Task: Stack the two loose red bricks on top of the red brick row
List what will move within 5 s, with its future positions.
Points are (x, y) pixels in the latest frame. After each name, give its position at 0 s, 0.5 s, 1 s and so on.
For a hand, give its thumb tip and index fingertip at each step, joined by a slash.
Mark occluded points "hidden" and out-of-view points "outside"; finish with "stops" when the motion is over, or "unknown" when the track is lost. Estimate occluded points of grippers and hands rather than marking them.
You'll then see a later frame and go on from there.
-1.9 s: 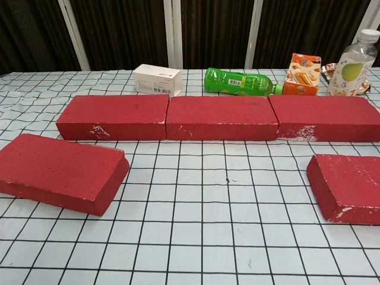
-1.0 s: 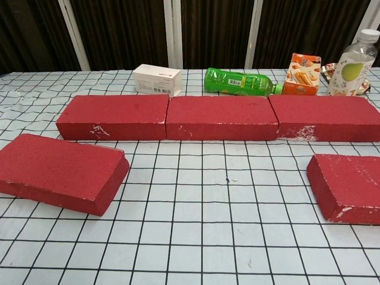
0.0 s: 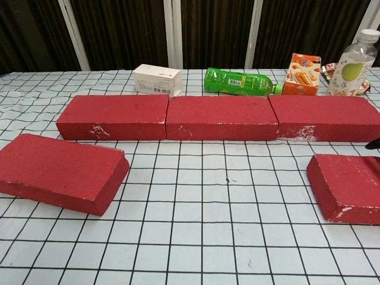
red brick with chipped paint: (379, 189) (379, 189) (378, 186) (376, 181) (369, 120) (330, 88) (287, 92) (272, 95) (272, 96) (276, 95) (278, 97)
right robot hand: (379, 205)/(366, 147) (379, 209)/(359, 150) (379, 208)/(357, 154) (379, 202)/(354, 150) (376, 137)/(342, 91) (324, 98)/(304, 63) (277, 99)/(262, 70) (263, 103)/(249, 74) (263, 103)/(248, 74) (268, 103)/(252, 74) (271, 105)/(255, 76)

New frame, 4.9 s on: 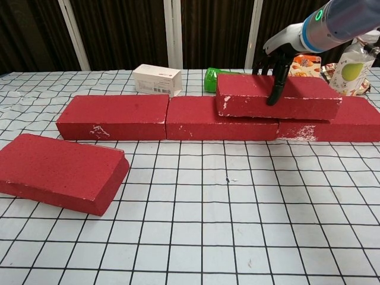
left robot hand: outside outside outside outside outside outside outside outside outside (0, 163)/(31, 110) (18, 173)/(70, 119)
right robot hand: (270, 105)/(255, 75) (274, 106)/(257, 77) (276, 106)/(258, 76) (276, 104)/(257, 74) (277, 104)/(257, 72) (284, 86)/(263, 50) (290, 68)/(269, 29) outside outside outside outside

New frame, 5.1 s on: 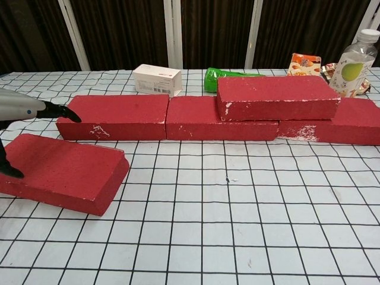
red brick: (52, 172) (52, 173) (52, 172) (52, 172) (52, 172) (52, 172) (55, 172) (61, 129) (89, 92) (122, 81) (138, 85)
left robot hand: (22, 176)/(80, 121) (29, 185)/(85, 134) (18, 179)/(75, 129) (9, 180)/(66, 130) (12, 184)/(69, 134) (16, 187)/(73, 139) (22, 187)/(75, 141) (24, 143)/(76, 98) (62, 105)/(94, 63) (101, 94)/(122, 55) (119, 97)/(137, 61)

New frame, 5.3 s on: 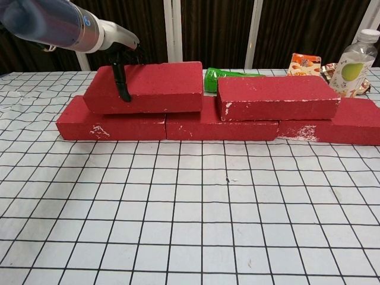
red brick: (146, 88) (151, 93) (156, 97) (161, 98) (163, 98) stops
left robot hand: (128, 100)/(144, 65) (134, 105)/(151, 71) (140, 109)/(156, 74) (144, 109)/(160, 75) (147, 110)/(162, 75) (147, 110)/(163, 76) (146, 110)/(163, 76) (147, 109)/(162, 75) (148, 108)/(163, 73) (144, 99)/(161, 59) (88, 81)/(109, 39)

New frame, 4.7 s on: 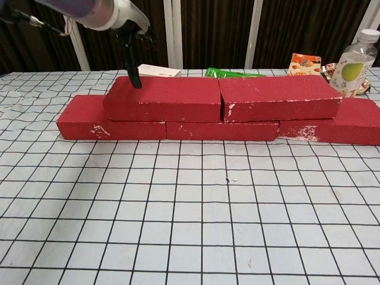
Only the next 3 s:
left robot hand: (138, 87)/(154, 43) (54, 77)/(80, 36) (63, 100)/(86, 67) (77, 111)/(99, 77) (88, 117)/(110, 84) (91, 118)/(114, 85) (91, 118)/(114, 85)

